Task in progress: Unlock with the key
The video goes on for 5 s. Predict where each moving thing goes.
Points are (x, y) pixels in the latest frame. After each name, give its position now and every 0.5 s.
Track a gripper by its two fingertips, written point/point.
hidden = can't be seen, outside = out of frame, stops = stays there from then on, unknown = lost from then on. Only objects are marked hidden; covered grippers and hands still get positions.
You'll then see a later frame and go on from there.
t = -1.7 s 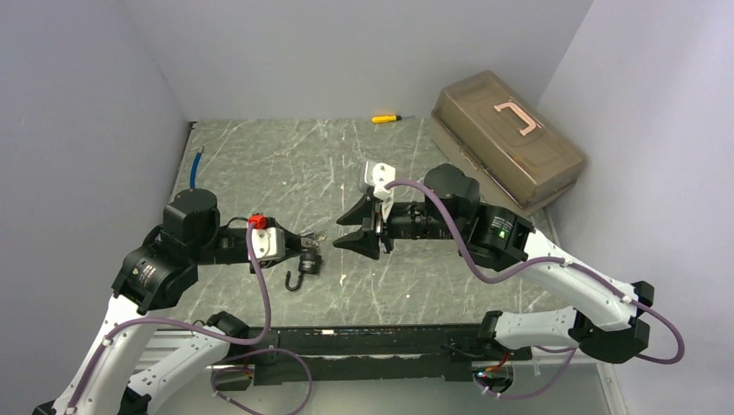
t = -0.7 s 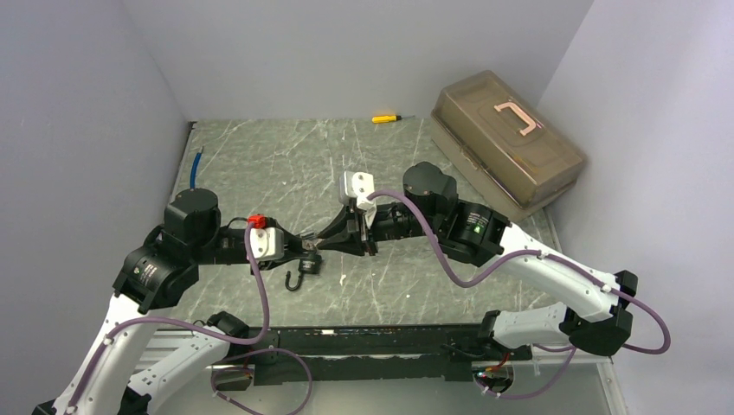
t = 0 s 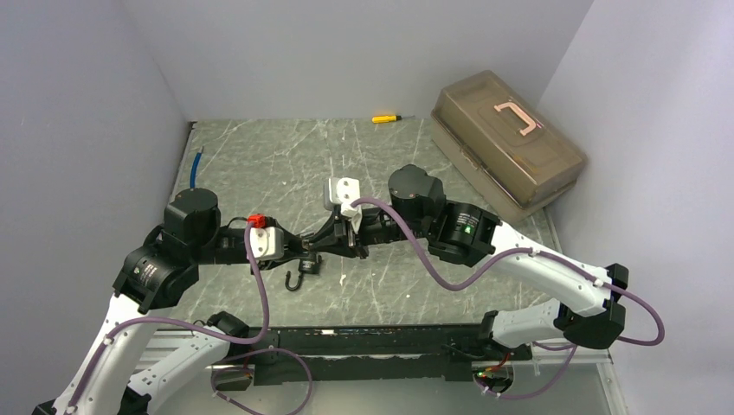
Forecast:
robot's right gripper: (309, 248)/(309, 243) (314, 243)/(315, 234) (316, 245)/(317, 235) (315, 243)/(315, 237) (314, 242)/(314, 241) (310, 234)/(310, 234) (316, 238)/(316, 238) (314, 230)/(314, 230) (320, 236)/(320, 236) (317, 240)/(317, 239) (304, 238)/(304, 237)

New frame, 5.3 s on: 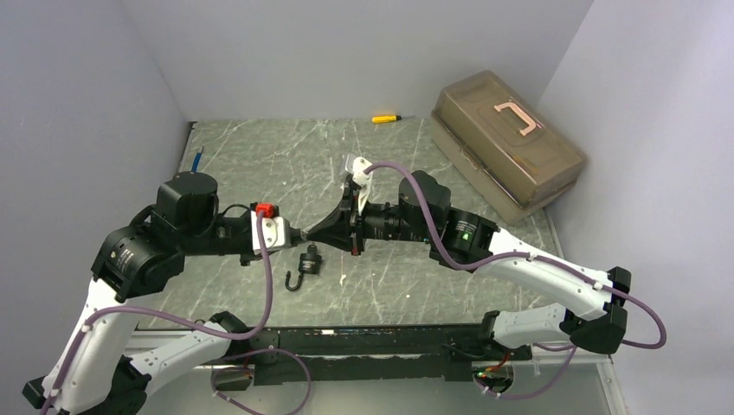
black cable padlock: (273, 227) (279, 225) (284, 224) (285, 220) (284, 223) (288, 230) (293, 225) (292, 224) (282, 221) (271, 219) (267, 219)
small silver keys: (305, 235) (313, 238) (322, 240) (323, 238) (321, 237) (322, 241) (327, 243) (323, 241) hidden hidden hidden
robot's left gripper: (297, 234)/(298, 243) (305, 230)/(305, 239) (310, 221)/(309, 229) (315, 213)/(314, 220) (312, 216)/(312, 222) (317, 229)/(316, 238) (324, 246)/(323, 255) (324, 245)/(323, 253) (313, 220)/(311, 258) (289, 212)/(292, 237) (290, 225)/(290, 225)
robot's right gripper: (306, 236)/(306, 235) (317, 236)/(317, 235) (322, 236)/(322, 236) (326, 228)/(326, 228) (329, 217)/(331, 213) (346, 223)/(353, 188) (330, 252)/(331, 219) (317, 250)/(317, 232) (322, 230)/(323, 225) (319, 228)/(319, 223) (316, 226)/(316, 221)

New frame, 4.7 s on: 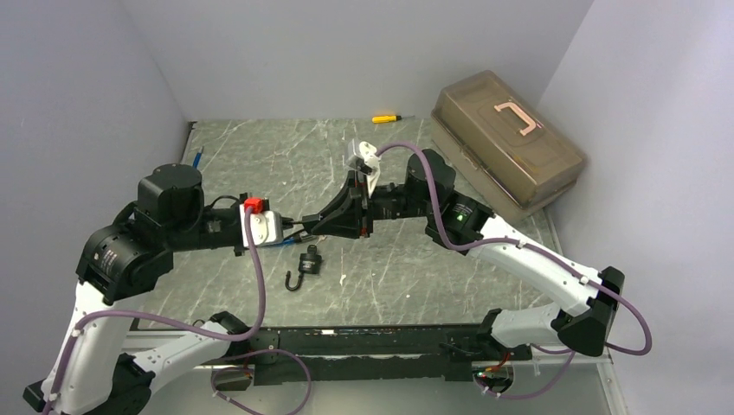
black cable padlock: (266, 218) (268, 220) (278, 221) (316, 190) (290, 194) (280, 187) (278, 190) (275, 191) (273, 199) (271, 207) (270, 209)
robot's left gripper: (293, 223)/(293, 223) (290, 224)/(290, 224) (300, 226)/(300, 227) (278, 199)/(288, 250) (301, 200)/(301, 246) (287, 180)/(298, 221) (294, 175)/(303, 213) (295, 183)/(295, 185) (292, 189)/(293, 191) (291, 201)/(292, 203) (292, 205)/(292, 207)
robot's right gripper: (312, 228)/(312, 222) (317, 226)/(317, 220) (329, 218)/(329, 214) (347, 189)/(348, 184) (316, 193)/(317, 188) (309, 186)/(310, 182) (306, 191)/(307, 186) (305, 193)/(306, 188) (300, 188)/(302, 179) (293, 207)/(294, 195) (297, 218)/(297, 202)

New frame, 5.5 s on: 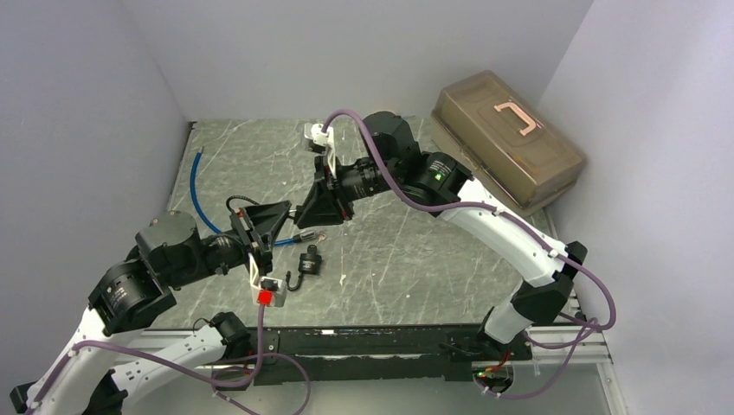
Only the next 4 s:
black cable padlock: (270, 210) (270, 205) (272, 225) (318, 228) (341, 227) (349, 232) stops
robot's left gripper: (292, 207)/(292, 209) (295, 209)/(293, 230) (280, 187)/(287, 228) (251, 148)/(276, 189) (213, 188)/(246, 206) (223, 202)/(254, 213) (228, 208)/(259, 214) (230, 209)/(262, 214) (230, 197)/(262, 202)
robot's right gripper: (298, 221)/(298, 216) (302, 232)/(302, 225) (311, 228)/(312, 222) (341, 235)/(344, 231) (362, 243)/(367, 240) (367, 222)/(391, 214) (473, 175)/(504, 189) (483, 202)/(514, 214) (474, 204)/(505, 213)

